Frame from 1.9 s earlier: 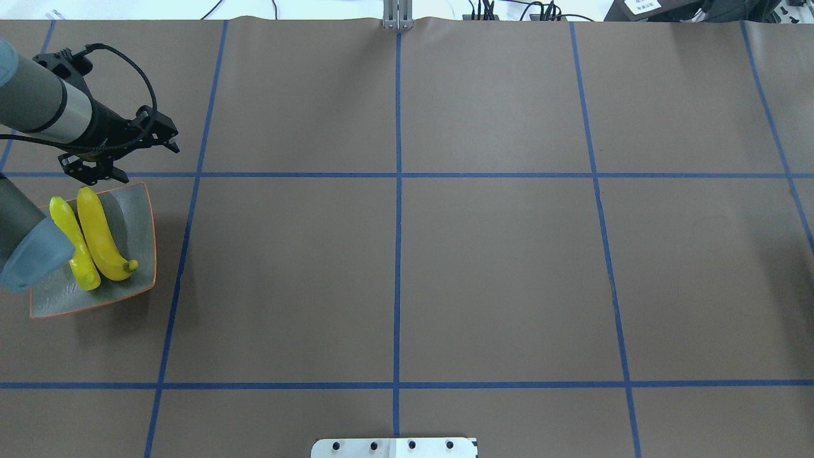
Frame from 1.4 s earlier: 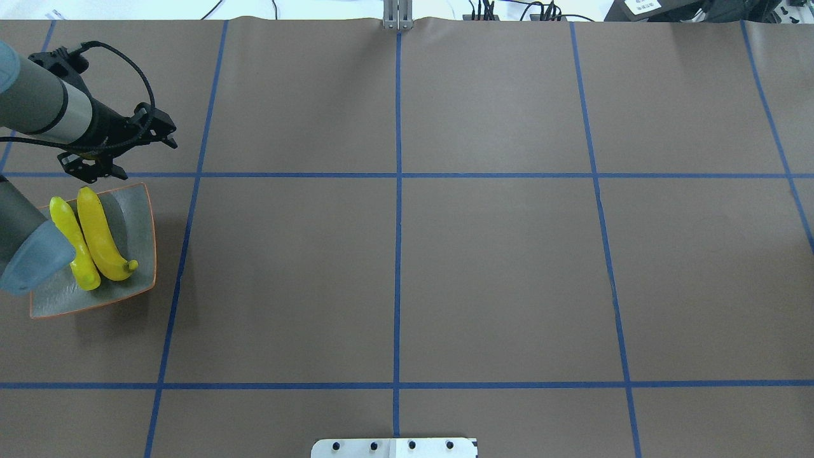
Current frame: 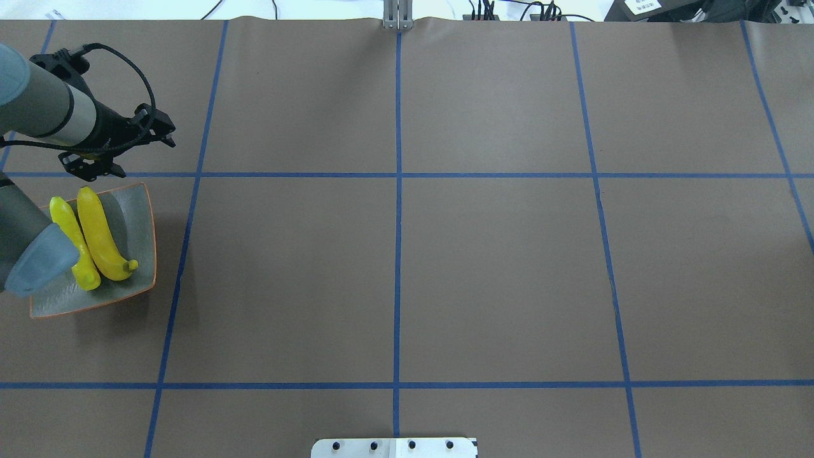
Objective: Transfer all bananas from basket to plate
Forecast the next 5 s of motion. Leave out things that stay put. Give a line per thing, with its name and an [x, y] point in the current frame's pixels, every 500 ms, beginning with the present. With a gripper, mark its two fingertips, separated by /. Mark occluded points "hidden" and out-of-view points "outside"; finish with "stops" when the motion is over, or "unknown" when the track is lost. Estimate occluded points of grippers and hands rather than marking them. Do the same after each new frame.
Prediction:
curved yellow banana: hidden hidden hidden hidden hidden hidden [805, 81] [655, 88] [537, 126] [465, 158] [413, 184]
robot's left gripper: [124, 171]/[170, 144] [124, 170]/[170, 143] [124, 170]/[169, 143] [121, 170]/[166, 143] [122, 169]/[167, 142] [144, 157]/[188, 130] [185, 132]/[225, 105] [224, 112]/[258, 81] [244, 112]/[278, 81] [274, 128]/[309, 100] [312, 143]/[346, 118]
robot's right gripper: outside outside outside outside outside outside [812, 104]/outside [634, 102]/[656, 103] [519, 149]/[540, 145] [450, 187]/[472, 180] [400, 212]/[423, 204]

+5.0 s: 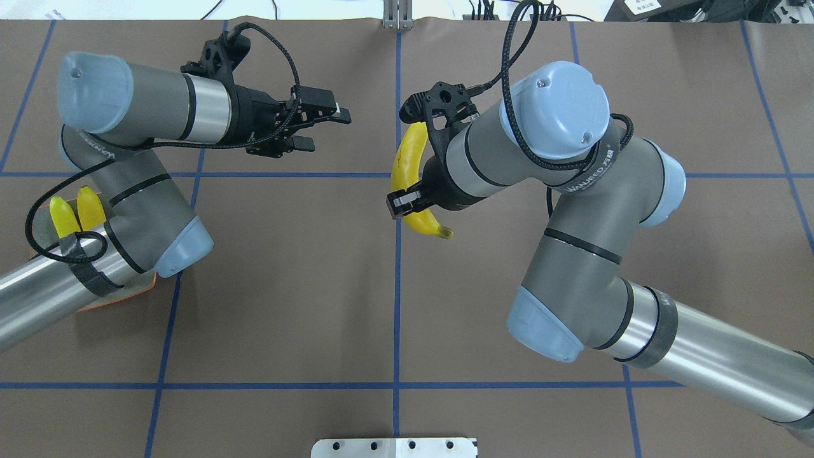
curved yellow banana: [412, 184] [395, 191] [382, 196] [378, 199] [378, 199] [378, 200] [342, 197] [250, 205] [171, 212] [114, 210] [79, 214]
robot's left gripper: [313, 143]/[346, 118] [336, 160]/[364, 133] [350, 180]/[376, 152] [357, 184]/[381, 159] [362, 188]/[385, 164] [377, 183]/[390, 169] [356, 182]/[368, 168] [243, 191]/[253, 178] [176, 196]/[184, 181] [112, 197]/[120, 180] [75, 207]/[83, 190]
robot's right gripper: [400, 212]/[422, 204] [381, 219]/[404, 211] [368, 227]/[391, 218] [364, 228]/[387, 219] [363, 229]/[386, 220] [353, 234]/[388, 220] [394, 218]/[441, 200] [447, 196]/[494, 189] [467, 192]/[514, 189] stops

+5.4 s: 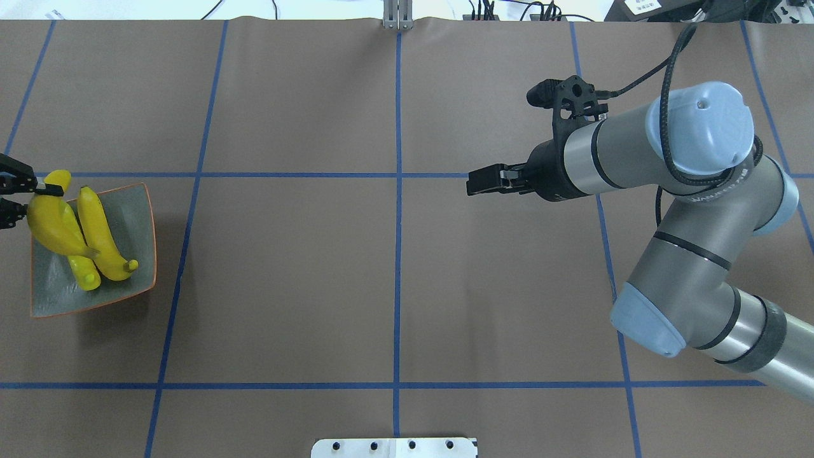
curved yellow banana: [53, 219] [63, 221] [72, 223] stops
robot's left gripper: [55, 211]/[64, 192] [46, 220]/[61, 188] [44, 220]/[62, 182] [59, 184]/[75, 147] [41, 158]/[63, 131] [10, 135]/[41, 120] outside/[19, 109] outside/[9, 99] outside/[10, 94] stops
robot's right gripper: [471, 189]/[518, 188] [471, 189]/[518, 188] [471, 188]/[518, 187] [512, 159]/[559, 162] [616, 114]/[663, 121] [757, 113]/[807, 114] outside outside outside outside outside

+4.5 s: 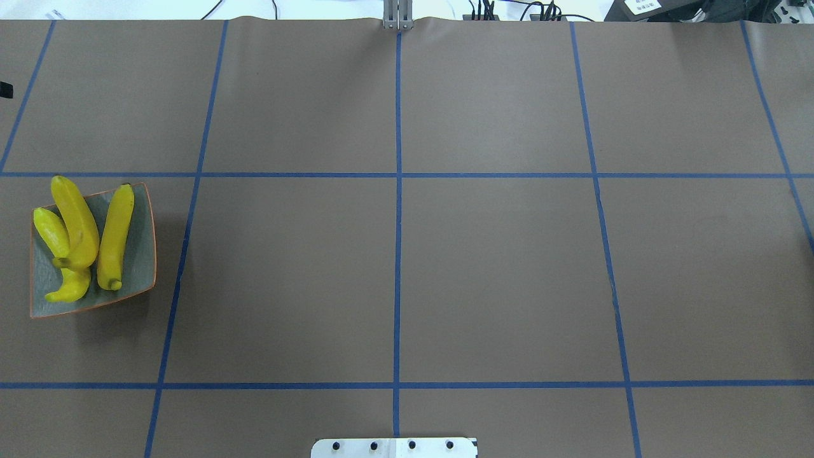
long yellow banana: hidden hidden hidden hidden hidden hidden hidden hidden [593, 121] [498, 142] [455, 164]
robot's left gripper: outside/[10, 93] outside/[11, 92] outside/[9, 90] outside/[9, 90] outside/[10, 91] outside/[23, 95] [10, 81]/[52, 72] [78, 87]/[118, 81] [165, 110]/[203, 103] [231, 140]/[264, 134] [297, 182]/[325, 184]
robot's right gripper: outside outside outside outside outside outside outside [698, 104]/[718, 110] [578, 116]/[599, 124] [481, 137]/[503, 147] [441, 160]/[462, 170]

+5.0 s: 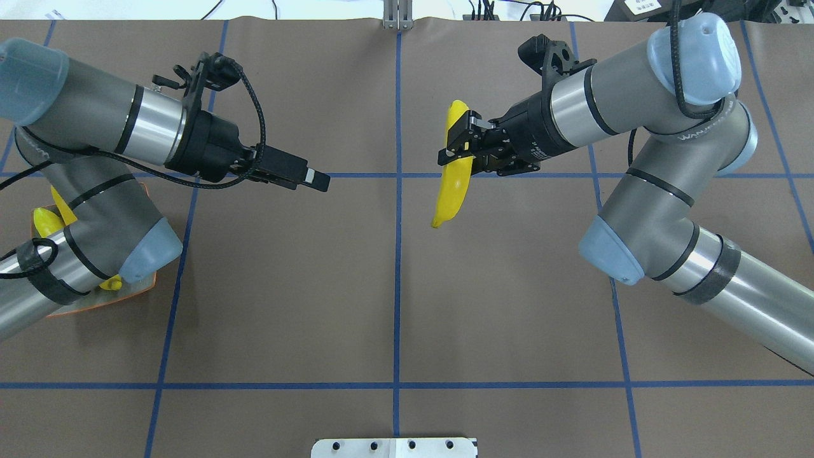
long yellow banana: [454, 164] [429, 177] [410, 187] [404, 194] [399, 198] [396, 197] [392, 201] [388, 205] [311, 212] [198, 183] [131, 168]
robot's left gripper: [299, 183]/[327, 185] [346, 212]/[372, 218] [362, 215]/[388, 221] [369, 214]/[396, 219] [374, 216]/[401, 221] [379, 222]/[405, 228] [393, 226]/[407, 228] [391, 223]/[405, 223] [324, 225]/[336, 223] [204, 195]/[216, 190] [138, 183]/[154, 180]
robot's right gripper: [440, 161]/[462, 171] [416, 173]/[436, 184] [399, 182]/[419, 194] [391, 187]/[412, 200] [386, 190]/[407, 204] [382, 190]/[403, 203] [378, 195]/[399, 208] [378, 184]/[414, 208] [440, 153]/[474, 183] [491, 136]/[521, 167] [500, 132]/[530, 162]

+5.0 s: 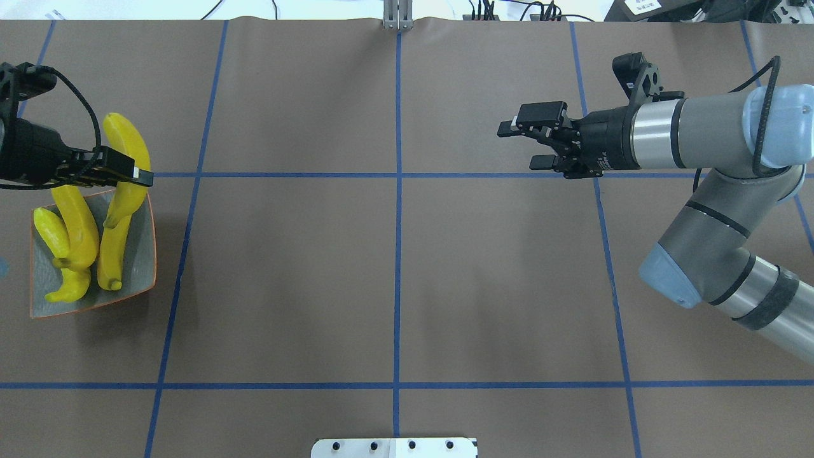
long yellow banana: [130, 168] [99, 189] [80, 217] [80, 230] [83, 240] stops
robot's left gripper: [137, 183]/[153, 180] [101, 203]/[121, 202] [81, 230]/[105, 232] [83, 243]/[106, 245] [82, 246]/[107, 249] [64, 239]/[116, 246] [43, 200]/[97, 209] outside/[43, 170] outside outside outside
robot's right gripper: [500, 132]/[530, 162] [502, 134]/[531, 163] [503, 138]/[532, 166] [504, 139]/[533, 168] [504, 139]/[533, 168] [504, 139]/[533, 167] [527, 135]/[557, 162] [647, 130]/[681, 147] [764, 136]/[805, 142] outside outside

